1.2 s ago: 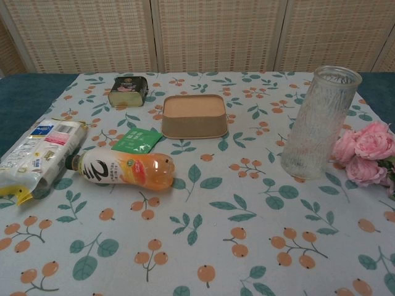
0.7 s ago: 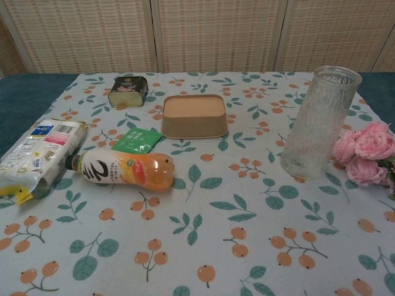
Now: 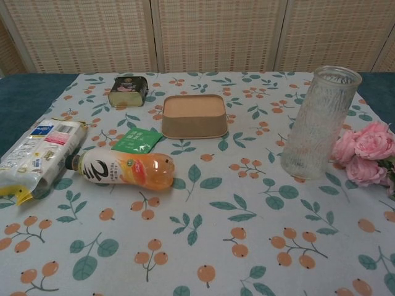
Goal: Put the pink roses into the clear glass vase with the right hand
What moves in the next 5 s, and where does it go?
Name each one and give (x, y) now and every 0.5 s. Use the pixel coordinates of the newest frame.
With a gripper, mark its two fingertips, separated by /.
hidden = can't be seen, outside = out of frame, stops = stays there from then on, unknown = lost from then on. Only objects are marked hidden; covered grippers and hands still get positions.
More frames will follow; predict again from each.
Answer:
pink rose bouquet: (374, 157) (374, 157) (379, 158) (386, 121) (390, 40) (369, 7) (348, 12) (337, 15) (354, 33) (349, 40) (346, 41)
black robot gripper: outside outside outside outside outside outside outside (327, 2)/(330, 10) (343, 38)/(350, 48) (354, 67)/(369, 71) (379, 67)/(392, 46)

